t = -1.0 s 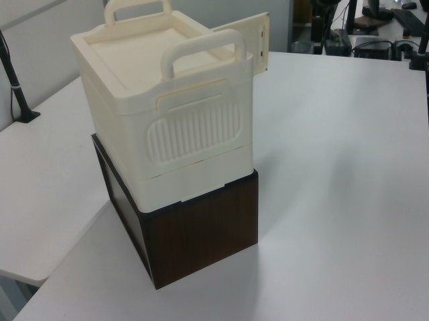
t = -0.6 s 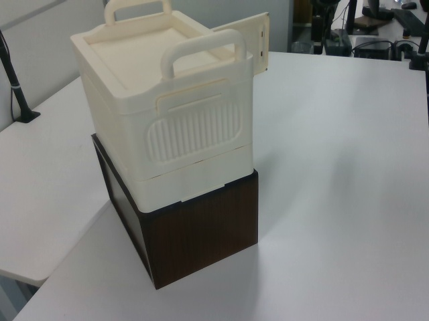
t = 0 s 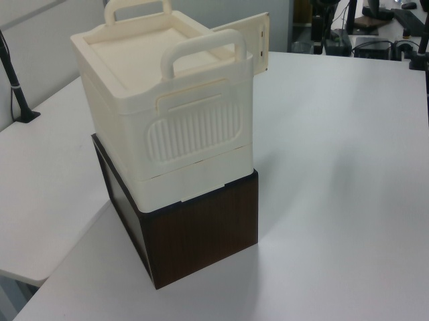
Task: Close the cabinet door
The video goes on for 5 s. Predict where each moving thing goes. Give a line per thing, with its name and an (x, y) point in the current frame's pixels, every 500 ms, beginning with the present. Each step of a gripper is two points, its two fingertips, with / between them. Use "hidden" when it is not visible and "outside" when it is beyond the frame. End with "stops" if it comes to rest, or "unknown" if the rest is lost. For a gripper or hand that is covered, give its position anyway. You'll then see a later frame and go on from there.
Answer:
cream plastic cabinet door: (230, 54) (230, 54) (230, 54) (230, 54) (230, 54) (230, 55) (236, 59) (243, 68) (231, 82) hidden hidden
gripper: (326, 40)/(319, 54) (323, 49)/(320, 54) (313, 43)/(312, 44) (288, 17)/(287, 18) outside (248, 13)/(248, 13) (252, 23)/(252, 23) (255, 33)/(254, 33) (259, 57)/(259, 58) (249, 56)/(248, 56) (256, 61)/(256, 61)

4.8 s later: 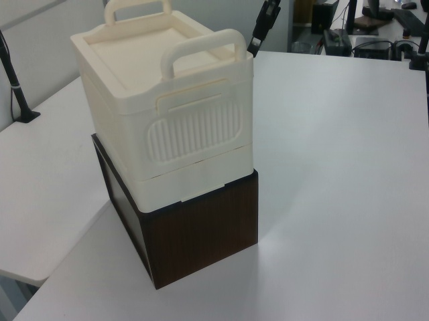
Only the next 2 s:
gripper: (250, 58)/(250, 58) (278, 60)/(278, 60) (306, 55)/(305, 56) (314, 49)/(308, 60) (316, 42)/(308, 57)

